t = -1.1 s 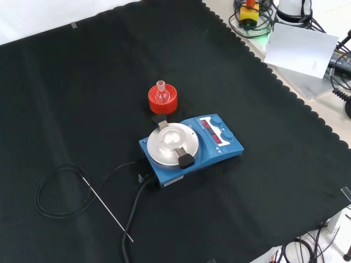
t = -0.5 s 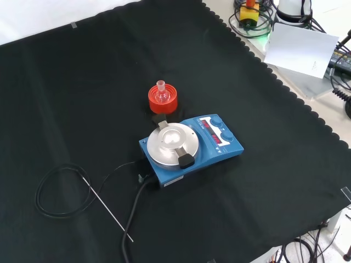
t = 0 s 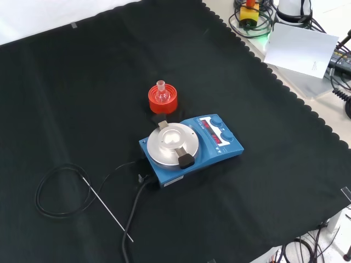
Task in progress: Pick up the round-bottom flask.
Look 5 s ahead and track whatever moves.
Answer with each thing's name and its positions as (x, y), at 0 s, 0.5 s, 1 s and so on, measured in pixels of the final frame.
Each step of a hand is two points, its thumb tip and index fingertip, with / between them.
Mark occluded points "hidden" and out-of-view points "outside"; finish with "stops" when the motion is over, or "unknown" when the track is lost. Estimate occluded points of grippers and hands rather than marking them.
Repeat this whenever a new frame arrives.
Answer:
white five-fingered robot hand: outside outside outside (169, 43)/(138, 37) (172, 64)/(142, 61) (171, 73)/(142, 71) (171, 83)/(143, 82) (170, 85)/(144, 85) (169, 88)/(145, 87) (168, 89)/(146, 88) (168, 90)/(148, 90)

